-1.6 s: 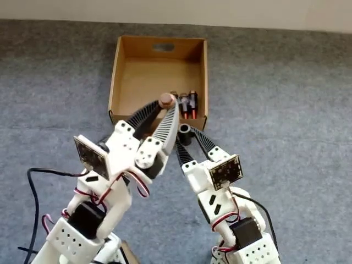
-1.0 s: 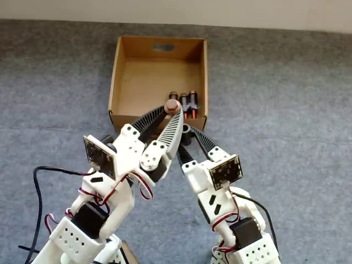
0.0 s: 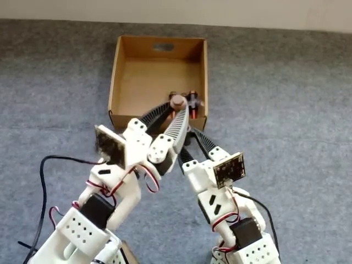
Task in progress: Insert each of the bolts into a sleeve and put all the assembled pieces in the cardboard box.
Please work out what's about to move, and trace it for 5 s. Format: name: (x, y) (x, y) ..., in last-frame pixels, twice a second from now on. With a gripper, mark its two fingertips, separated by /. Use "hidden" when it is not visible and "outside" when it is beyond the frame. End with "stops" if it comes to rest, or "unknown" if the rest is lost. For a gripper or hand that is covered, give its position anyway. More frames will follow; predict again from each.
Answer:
copper bolt: (178, 110) (180, 116) (183, 121) (185, 127) (185, 129) (186, 135) (187, 135) (188, 136) (190, 134) (187, 114) (177, 97)
black sleeve: (186, 135) (186, 135) (186, 135) (186, 135) (186, 135) (186, 135) (186, 135) (187, 136) (189, 136) (186, 116) (176, 98)
left gripper: (173, 103)/(186, 102) (175, 108)/(188, 108) (177, 114)/(189, 114) (180, 119)/(191, 120) (178, 120)/(193, 126) (175, 126)/(193, 134) (133, 129)/(149, 131) (99, 135)/(112, 131) (98, 148)/(109, 149) (101, 157)/(111, 158) (101, 158)/(111, 160)
right gripper: (178, 135)/(192, 128) (178, 135)/(192, 128) (178, 135)/(192, 129) (178, 135)/(193, 129) (178, 134)/(193, 128) (178, 134)/(194, 128) (178, 133)/(194, 128) (179, 134)/(194, 129) (180, 134)/(196, 128) (177, 115)/(193, 109) (169, 99)/(183, 95)

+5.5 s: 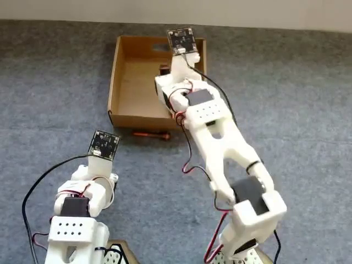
copper bolt: (166, 80) (164, 90) (163, 92) (162, 98) (163, 101) (162, 104) stops
black sleeve: (166, 80) (164, 89) hidden hidden hidden (162, 106) stops
left gripper: (101, 160)/(112, 162) (101, 160)/(112, 162) (101, 160)/(112, 162) (101, 160)/(112, 162) (101, 160)/(112, 162) (101, 160)/(112, 162) (101, 160)/(112, 162) (101, 160)/(112, 162) (101, 160)/(112, 162) (98, 160)/(108, 162) (54, 174)/(65, 174)
right gripper: (161, 83)/(173, 80) (158, 93)/(170, 91) (158, 95)/(169, 93) (157, 102)/(168, 100) (157, 104)/(169, 101) (155, 102)/(169, 100) (169, 85)/(183, 84) (181, 67)/(197, 66) (180, 70)/(196, 68) (180, 112)/(196, 107) (156, 146)/(173, 140)

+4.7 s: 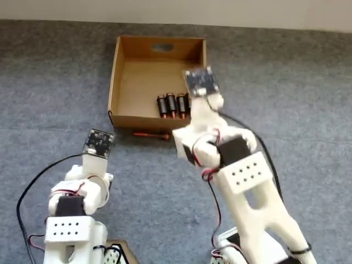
left gripper: (95, 160)/(106, 162) (26, 183)/(38, 182) (23, 186)/(35, 184) (21, 188)/(32, 186) (21, 188)/(32, 186) (22, 187)/(34, 185) (24, 185)/(35, 184) stops
right gripper: (182, 135)/(198, 130) (139, 153)/(157, 147) (113, 154)/(132, 148) (94, 153)/(114, 147) (92, 148)/(112, 143) (96, 145)/(114, 141) (100, 150)/(113, 140) (100, 153)/(109, 138) (103, 152)/(107, 137) (105, 151)/(105, 137) (106, 150)/(104, 137)

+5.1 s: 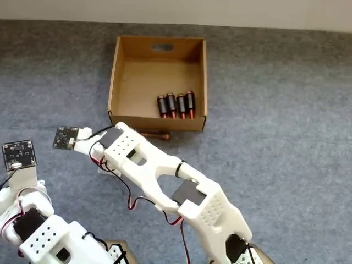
left gripper: (25, 185)/(36, 183) (25, 185)/(36, 183) (25, 185)/(36, 183) (41, 178)/(53, 178) (55, 174)/(66, 175) (56, 175)/(68, 176) (56, 175)/(68, 176) (61, 173)/(72, 174) (85, 162)/(97, 165) (105, 147)/(118, 150) (132, 139)/(146, 140)
right gripper: (105, 150)/(104, 137) (106, 146)/(106, 134) (108, 142)/(111, 131) (124, 150)/(131, 140) (160, 164)/(170, 157) (181, 171)/(193, 166) (187, 175)/(198, 171) (192, 178)/(203, 174) (196, 174)/(208, 170) (199, 170)/(211, 167) (199, 170)/(211, 167)

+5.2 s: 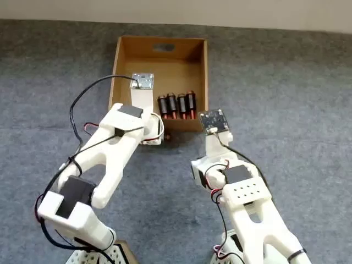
copper bolt: (151, 135) (151, 135) (150, 142) (149, 152) (149, 153) hidden (147, 163) (144, 166) (139, 171) stops
left gripper: (142, 135)/(157, 136) (145, 133)/(158, 134) (144, 140)/(156, 141) (142, 147)/(152, 150) (144, 148)/(152, 157) (150, 156)/(155, 164) (148, 157)/(154, 164) (144, 159)/(152, 166) (139, 162)/(148, 169) (138, 164)/(147, 170) (141, 162)/(148, 168)

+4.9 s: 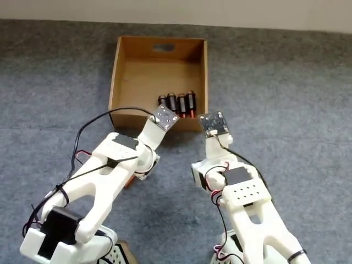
black sleeve: hidden hidden (204, 164) (204, 158) (204, 151) (203, 143) stops
copper bolt: (137, 173) (137, 173) (140, 170) (153, 154) (175, 132) (196, 110) (202, 106) (207, 102) (208, 103) (207, 108) (206, 111)
left gripper: (141, 162)/(149, 168) (141, 162)/(148, 167) (145, 158)/(151, 163) (157, 142)/(163, 147) (175, 123)/(184, 127) (194, 103)/(205, 106) (199, 99)/(210, 102) (204, 94)/(215, 97) (205, 95)/(216, 99) (204, 100)/(214, 104) (203, 103)/(213, 106)
right gripper: (199, 171)/(211, 168) (199, 171)/(211, 168) (196, 163)/(211, 160) (196, 156)/(211, 153) (196, 148)/(210, 144) (196, 141)/(210, 136) (197, 139)/(210, 134) stops

